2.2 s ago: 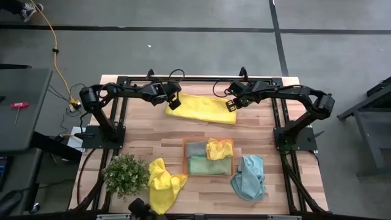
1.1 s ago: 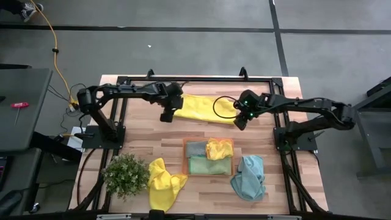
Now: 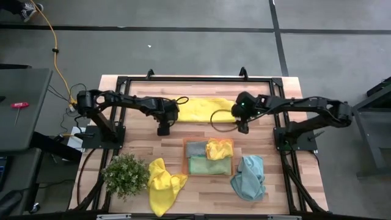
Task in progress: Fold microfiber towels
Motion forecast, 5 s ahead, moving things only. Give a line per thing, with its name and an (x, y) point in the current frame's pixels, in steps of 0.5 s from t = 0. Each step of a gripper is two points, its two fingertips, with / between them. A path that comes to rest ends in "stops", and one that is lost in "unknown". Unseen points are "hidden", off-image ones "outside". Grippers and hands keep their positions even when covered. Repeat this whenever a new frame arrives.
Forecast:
yellow microfiber towel: (202, 110) (202, 110) (202, 112) (202, 117) (202, 114) (202, 111) (203, 118) (204, 119) (203, 125) (203, 125) (204, 120)
robot's left gripper: (167, 122)/(167, 128) (167, 123)/(167, 129) (168, 122)/(168, 127) (166, 126)/(166, 126) (166, 117)/(166, 117) (169, 111)/(169, 111) (167, 126)/(167, 126) (169, 112)/(169, 112) (168, 127)/(168, 127) (173, 117)/(173, 117) (170, 117)/(170, 117)
robot's right gripper: (233, 124)/(233, 117) (233, 126)/(232, 120) (233, 124)/(233, 123) (236, 129)/(236, 129) (235, 122)/(235, 122) (236, 115)/(236, 115) (236, 129)/(236, 129) (237, 117)/(237, 117) (238, 127)/(238, 127) (238, 120)/(238, 120) (239, 116)/(239, 116)

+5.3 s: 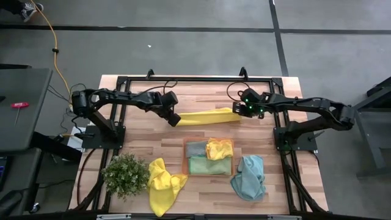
robot's left gripper: (171, 115)/(171, 115) (166, 110)/(169, 112) (173, 99)/(177, 104) (176, 110)/(180, 114) (172, 115)/(176, 119) (172, 111)/(176, 116) (174, 109)/(177, 114) (176, 106)/(178, 111) (178, 115)/(178, 115) (181, 117)/(181, 117) (183, 116)/(183, 116)
robot's right gripper: (239, 113)/(240, 113) (235, 101)/(241, 102) (232, 108)/(237, 108) (236, 113)/(242, 110) (233, 116)/(239, 113) (232, 116)/(234, 115) (240, 116)/(240, 116) (248, 112)/(248, 112) (243, 113)/(243, 113) (227, 107)/(227, 107) (209, 110)/(209, 110)

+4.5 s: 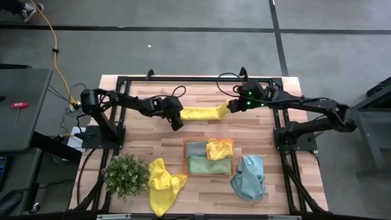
robot's left gripper: (181, 117)/(181, 117) (183, 116)/(183, 116) (183, 116)/(183, 116) (184, 115)/(184, 115) (185, 115)/(185, 115) (185, 115)/(185, 115) (183, 112)/(183, 112) (191, 107)/(191, 107) (197, 112)/(197, 112) (189, 114)/(189, 114) (188, 112)/(188, 112)
robot's right gripper: (227, 107)/(227, 107) (209, 110)/(209, 110) (200, 113)/(200, 113) (198, 113)/(198, 113) (196, 112)/(196, 112) (190, 108)/(192, 108) (195, 102)/(199, 101) (212, 111)/(216, 107) (207, 117)/(212, 113) (211, 117)/(216, 112) (219, 112)/(225, 108)

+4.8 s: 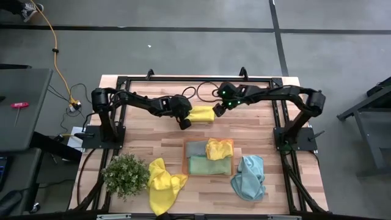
yellow microfiber towel: (197, 113) (197, 112) (195, 111) (195, 111) (195, 111) (194, 111) (195, 110) (202, 109) (208, 112) (181, 119) (167, 139)
robot's left gripper: (188, 113)/(188, 113) (188, 112)/(188, 112) (186, 106)/(186, 106) (182, 93)/(182, 93) (175, 107)/(175, 107) (175, 114)/(175, 114) (181, 118)/(181, 118) (174, 107)/(174, 107) (172, 97)/(172, 97) (169, 90)/(169, 90) (161, 81)/(161, 81)
robot's right gripper: (216, 110)/(221, 106) (219, 118)/(224, 115) (221, 120)/(225, 116) (221, 111)/(225, 107) (211, 110)/(215, 108) (207, 115)/(212, 116) (202, 115)/(206, 117) (217, 110)/(217, 110) (217, 112)/(217, 112) (190, 119)/(190, 119) (167, 135)/(167, 135)

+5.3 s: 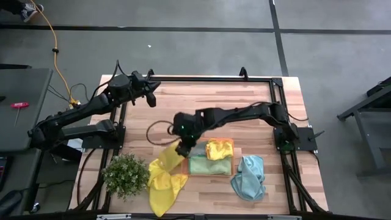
yellow microfiber towel: (171, 156) (182, 159) (189, 161) (198, 163) (211, 164) stops
robot's left gripper: (161, 83)/(161, 83) (160, 83)/(160, 83) (159, 83)/(159, 83) (160, 81)/(160, 81) (160, 80)/(160, 80) (160, 80)/(160, 80) (160, 80)/(160, 80) (160, 80)/(160, 80) (163, 84)/(163, 84) (171, 93)/(171, 93) (172, 94)/(172, 94)
robot's right gripper: (180, 153)/(180, 153) (201, 152)/(201, 152) (203, 158)/(203, 158) (209, 167)/(209, 167) (227, 166)/(227, 166) (226, 164)/(230, 163) (236, 158)/(245, 155) (252, 161)/(252, 161) (235, 163)/(235, 163) (227, 156)/(227, 156) (245, 148)/(245, 148)

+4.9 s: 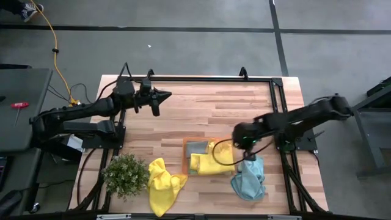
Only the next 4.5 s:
light blue microfiber towel: (249, 178) (249, 178) (249, 178) (250, 155) (252, 123) (216, 97) (205, 108) (205, 107) (205, 108) (205, 111)
robot's left gripper: (172, 93)/(172, 93) (173, 96)/(173, 97) (173, 97)/(173, 97) (172, 95)/(172, 95) (170, 83)/(170, 83) (169, 85)/(169, 85) (177, 105)/(179, 110) (182, 108)/(185, 112) (183, 109)/(184, 111) (183, 114)/(183, 114)
robot's right gripper: (238, 149)/(238, 149) (254, 157)/(255, 156) (241, 161)/(247, 158) (247, 156)/(248, 155) (257, 103)/(257, 103) (217, 85)/(217, 85) (200, 97)/(200, 97) (201, 95)/(201, 95) (201, 95)/(201, 95) (221, 113)/(222, 113)

